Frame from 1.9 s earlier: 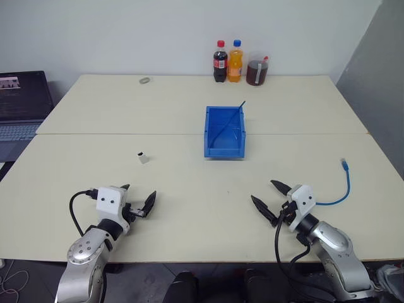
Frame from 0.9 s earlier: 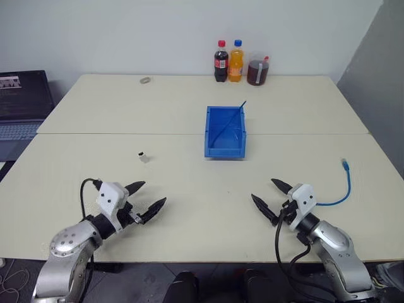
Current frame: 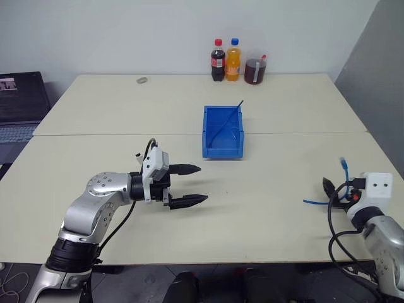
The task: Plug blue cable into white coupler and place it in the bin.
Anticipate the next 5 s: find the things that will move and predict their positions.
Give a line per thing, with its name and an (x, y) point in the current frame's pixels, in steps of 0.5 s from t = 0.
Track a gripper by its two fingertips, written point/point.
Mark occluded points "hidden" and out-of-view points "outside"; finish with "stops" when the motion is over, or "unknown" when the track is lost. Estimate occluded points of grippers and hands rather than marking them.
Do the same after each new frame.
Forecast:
blue cable: (340, 193) (340, 193) (339, 193) (330, 192) (296, 196) (257, 201) (249, 203) (249, 203) (250, 201) (253, 194) (259, 163)
left gripper: (201, 169)/(208, 196) (204, 173)/(210, 201) (204, 176)/(211, 203) (194, 180)/(202, 206) (185, 185)/(194, 210) (176, 191)/(186, 214) (180, 190)/(189, 210) (192, 189)/(198, 203) (201, 193)/(203, 200) (204, 194)/(206, 199) (210, 179)/(212, 183)
right gripper: (324, 178)/(353, 177) (335, 175)/(354, 173) (340, 173)/(348, 171) (311, 168)/(313, 166) (271, 182)/(272, 174) (231, 201)/(230, 185) (233, 211)/(234, 187) (237, 209)/(242, 185) (240, 207)/(248, 182) (238, 202)/(247, 180) (226, 194)/(237, 178)

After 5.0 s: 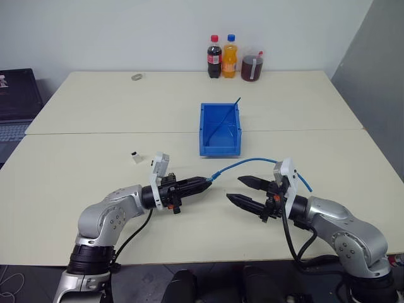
blue cable: (259, 163) (264, 160) (264, 162) (264, 160) (264, 161) (268, 160) (276, 159) (282, 158) stops
left gripper: (210, 179)/(212, 183) (212, 178)/(214, 182) (211, 179)/(213, 184) (212, 180)/(214, 184) (208, 177)/(213, 185) (186, 173)/(200, 185) (150, 168)/(174, 173) (119, 162)/(151, 162) (119, 155)/(149, 154) (121, 153)/(150, 152) (132, 153)/(142, 152)
right gripper: (226, 194)/(237, 178) (214, 181)/(224, 169) (211, 176)/(217, 169) (214, 175)/(216, 171) (214, 176)/(217, 173) (220, 176)/(222, 172) (227, 173)/(230, 170) (233, 172)/(235, 168) stops

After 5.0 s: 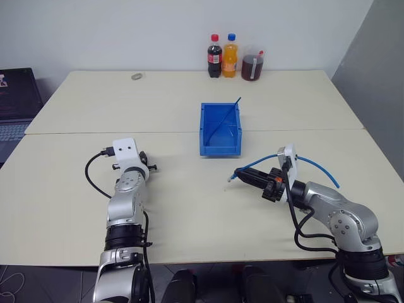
blue cable: (283, 158) (287, 160) (289, 169) (269, 170) (249, 174) (246, 172) (245, 175) (243, 176) (237, 174) (232, 174) (227, 174)
white coupler: hidden (151, 155) (198, 183) (203, 196) (204, 201) (203, 201) (203, 201) (203, 201) (201, 202) (199, 203) (196, 204)
left gripper: (132, 153)/(142, 152) (151, 152)/(161, 152) (204, 180)/(207, 188) (210, 194)/(211, 203) (212, 199)/(212, 210) (211, 199)/(211, 210) (211, 199)/(211, 210) (211, 199)/(211, 210) (209, 200)/(210, 210) (208, 201)/(208, 211) (205, 202)/(206, 212)
right gripper: (234, 172)/(237, 169) (237, 174)/(239, 170) (239, 186)/(241, 182) (222, 188)/(224, 184) (207, 194)/(208, 189) (201, 192)/(203, 188) (202, 196)/(204, 191) (201, 197)/(203, 192) (198, 197)/(200, 193) (195, 199)/(197, 194) (192, 199)/(194, 195)

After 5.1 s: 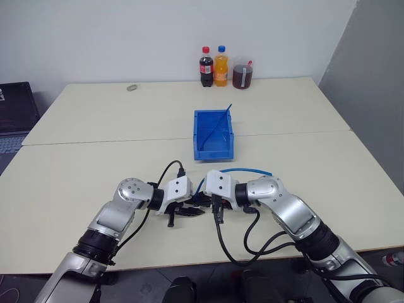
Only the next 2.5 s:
blue cable: (225, 174) (237, 174) (261, 157) (264, 100) (236, 111) (228, 112)
white coupler: (196, 204) (201, 205) (217, 189) (210, 131) (210, 140) (208, 140)
left gripper: (205, 202)/(205, 212) (204, 201)/(208, 215) (196, 176)/(205, 199) (191, 143)/(206, 164) (190, 137)/(206, 157) (177, 134)/(194, 151)
right gripper: (191, 199)/(193, 195) (201, 199)/(203, 194) (218, 179)/(220, 175) (215, 119)/(217, 116) (224, 131)/(228, 120) (249, 148)/(255, 128)

